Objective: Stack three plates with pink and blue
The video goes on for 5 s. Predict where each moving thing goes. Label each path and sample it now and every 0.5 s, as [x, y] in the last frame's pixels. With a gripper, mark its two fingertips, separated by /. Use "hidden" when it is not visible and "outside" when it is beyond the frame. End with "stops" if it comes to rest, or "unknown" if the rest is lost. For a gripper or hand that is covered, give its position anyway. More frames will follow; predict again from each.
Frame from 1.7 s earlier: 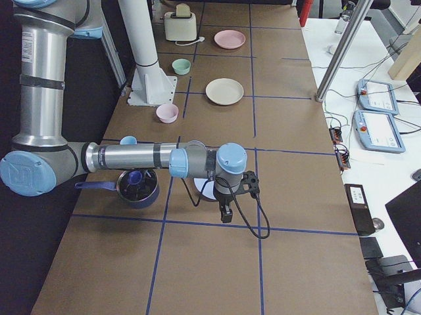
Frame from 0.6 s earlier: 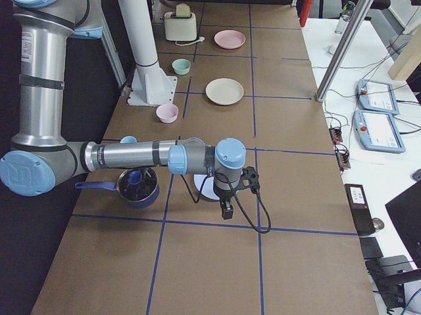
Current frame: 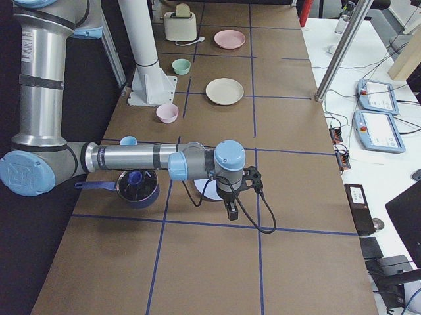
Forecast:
pink plate: [230, 39] [230, 39] [229, 39] [229, 40] [229, 41] [233, 47] [236, 53] [234, 63] [228, 76] [222, 88] [223, 89]
robot's left gripper: outside [237, 12]/[236, 16] [234, 27]/[234, 31] [232, 32]/[232, 35] [230, 35]/[230, 35] [232, 35]/[232, 35] [238, 43]/[238, 43] [226, 64]/[226, 64] [223, 73]/[223, 73] [222, 75]/[222, 76] [224, 72]/[224, 75]

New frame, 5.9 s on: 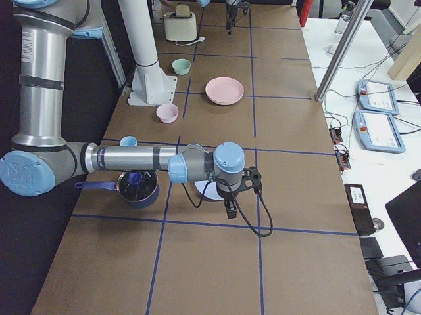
blue plate: [218, 180] [218, 180] [218, 180] [218, 180] [218, 180] [218, 179] [218, 177] [218, 175] [219, 167] [222, 137] [226, 107]
robot's left gripper: [235, 21]/[231, 29] outside/[230, 3] outside stops
robot's right gripper: [226, 191]/[230, 213] [226, 191]/[230, 213] [226, 191]/[230, 213] [229, 190]/[231, 211] [229, 181]/[228, 200] [222, 184]/[221, 203] [218, 193]/[217, 209] [218, 198]/[218, 203] [221, 185]/[221, 186] [237, 142]/[237, 143] [234, 108]/[234, 109]

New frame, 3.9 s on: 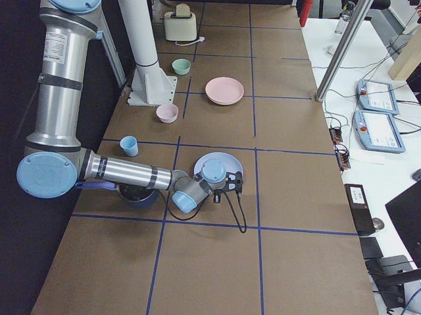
blue plate: [218, 173] [222, 142] [225, 112] [227, 89] stops
robot's right gripper: [219, 190]/[219, 191] [235, 150]/[235, 151] [236, 114]/[235, 115] [223, 99]/[223, 100] [222, 98]/[222, 99] [223, 97]/[222, 100] [230, 92]/[228, 104] [245, 113]/[249, 126] [245, 156]/[254, 172] [215, 195]/[221, 217] [209, 197]/[214, 220]

